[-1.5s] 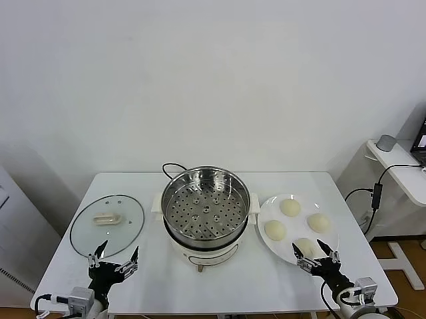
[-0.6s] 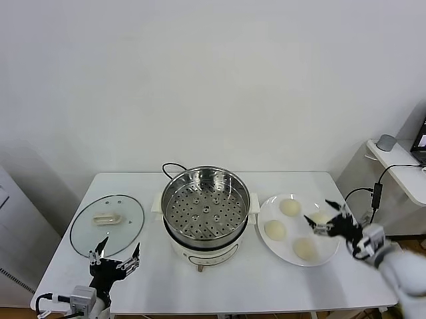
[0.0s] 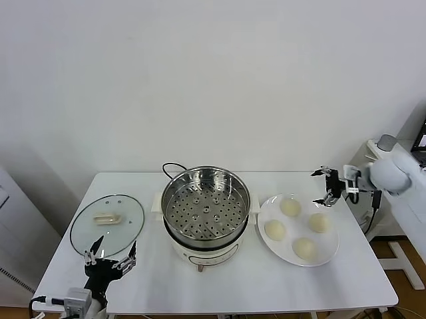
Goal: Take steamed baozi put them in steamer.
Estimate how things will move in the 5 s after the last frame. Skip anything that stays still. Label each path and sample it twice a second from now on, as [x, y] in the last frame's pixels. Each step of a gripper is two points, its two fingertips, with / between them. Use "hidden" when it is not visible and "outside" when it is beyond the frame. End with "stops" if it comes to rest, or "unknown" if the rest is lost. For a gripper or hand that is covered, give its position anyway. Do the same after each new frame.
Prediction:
white baozi: [290, 207] [290, 207] [290, 207] [290, 207] [290, 207] [291, 198] [266, 171] [226, 167] [210, 179] [202, 187] [201, 187]
robot's right gripper: [309, 180]/[312, 203] [298, 189]/[305, 210] [291, 195]/[297, 216] [288, 198]/[294, 218] [289, 199]/[293, 215] [288, 188]/[291, 200] [251, 160]/[256, 171] [213, 168]/[225, 177] [198, 181]/[211, 185] [192, 185]/[205, 188] [192, 185]/[208, 190]

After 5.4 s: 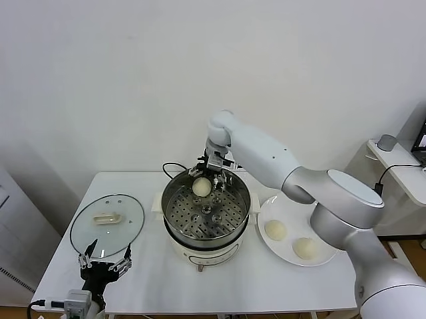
white baozi: [275, 230] [275, 230] [275, 230] [275, 230] [275, 230] [275, 230] [275, 230] [273, 226] [266, 203] [259, 181] [208, 187]
robot's left gripper: [98, 240]/[130, 243] [100, 238]/[131, 242] [104, 241]/[135, 244] [105, 245]/[136, 247] [107, 247]/[137, 250] [107, 248]/[137, 251] [106, 247]/[136, 250] [107, 246]/[137, 249] [106, 241]/[136, 244] [104, 236]/[135, 240] [104, 233]/[135, 236]
robot's right gripper: [192, 183]/[216, 189] [208, 161]/[230, 176] [263, 160]/[272, 184] [277, 196]/[283, 220] [277, 211]/[282, 234] [274, 216]/[278, 239] [273, 219]/[277, 241] [276, 222]/[277, 235] [277, 201]/[278, 214] [246, 177]/[247, 190] [197, 188]/[197, 200]

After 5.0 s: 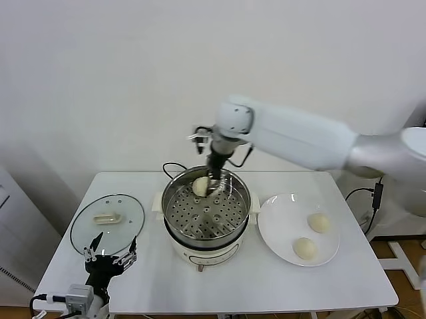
white baozi: [208, 187] [184, 205] [182, 209] stops
white baozi: [305, 249] [305, 249] [305, 249] [305, 249] [305, 249] [305, 249] [305, 249] [305, 249] [305, 249] [305, 248] [308, 237]
robot's left gripper: [104, 233]/[135, 236] [105, 231]/[136, 234] [105, 231]/[136, 234] [108, 231]/[139, 234] [111, 236]/[142, 240] [112, 245]/[142, 248] [112, 249]/[142, 252] [113, 250]/[142, 254] [114, 250]/[143, 253] [114, 250]/[143, 253] [113, 245]/[142, 248]
robot's right gripper: [197, 188]/[197, 200] [183, 205]/[183, 217] [182, 201]/[182, 222] [230, 173]/[231, 196] [297, 177]/[305, 203] [306, 213]/[318, 238] [307, 227]/[317, 252] [303, 233]/[313, 257] [301, 237]/[311, 261] [302, 239]/[308, 257] [304, 223]/[308, 234]

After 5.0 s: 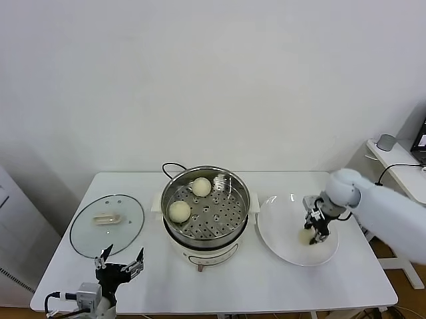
white baozi: [308, 237] [282, 181] [246, 196] [211, 212] [208, 222] [205, 227] stops
robot's left gripper: [113, 245]/[142, 248] [106, 241]/[136, 244] [103, 238]/[134, 241] [104, 236]/[134, 239] [104, 235]/[135, 238] [104, 235]/[135, 238] [108, 235]/[138, 238] [112, 242]/[142, 244] [112, 248]/[142, 250] [112, 252]/[141, 254] [112, 254]/[141, 256]
robot's right gripper: [304, 223]/[308, 234] [267, 170]/[272, 181] [218, 183]/[229, 190] [201, 216]/[215, 217] [198, 229]/[211, 228] [194, 217]/[220, 218] [235, 169]/[255, 187] [299, 162]/[309, 185] [311, 189]/[320, 210] [312, 202]/[319, 224] [316, 209]/[322, 230]

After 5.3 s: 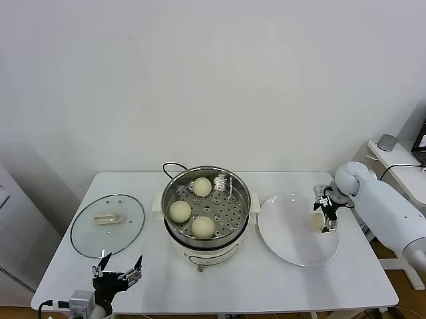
white baozi: [319, 223] [319, 216] [318, 210] [309, 200] [269, 178] [235, 184] [227, 197] [227, 200] stops
robot's left gripper: [112, 254]/[141, 256] [113, 254]/[141, 256] [114, 253]/[142, 255] [111, 247]/[140, 249] [105, 243]/[135, 244] [107, 240]/[136, 242] [106, 240]/[136, 241] [106, 240]/[135, 241] [105, 240]/[135, 242] [101, 229]/[132, 229] [98, 219]/[129, 220]
robot's right gripper: [316, 211]/[322, 232] [314, 212]/[320, 233] [316, 215]/[319, 226] [305, 189]/[307, 199] [258, 173]/[259, 184] [227, 186]/[228, 196] [223, 195]/[225, 205] [225, 191]/[227, 208] [227, 178]/[229, 201] [232, 133]/[225, 157] [268, 121]/[248, 133]

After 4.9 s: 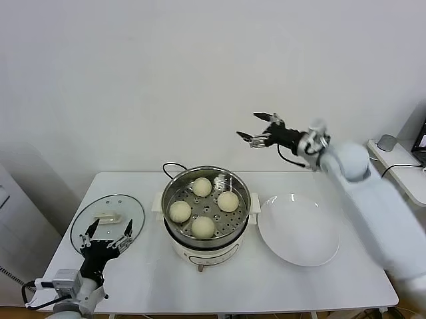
glass lid with cream handle: [107, 226] [107, 226] [107, 226] [107, 226] [107, 226] [107, 226] [107, 226] [107, 226] [104, 225] [98, 221] [92, 219]
robot's left gripper: [100, 220]/[131, 220] [88, 217]/[119, 219] [82, 198]/[103, 212] [96, 205]/[104, 222] [98, 210]/[102, 226] [99, 204]/[102, 221] [99, 197]/[103, 214] [102, 192]/[106, 208] [101, 195]/[105, 207] [100, 203]/[101, 205] [85, 192]/[85, 193]
robot's right gripper: [261, 117]/[242, 131] [298, 176]/[277, 177] [309, 210]/[288, 208] [306, 218]/[285, 215] [304, 221]/[283, 218] [305, 224]/[283, 221] [305, 226]/[284, 223] [306, 229]/[285, 225] stops

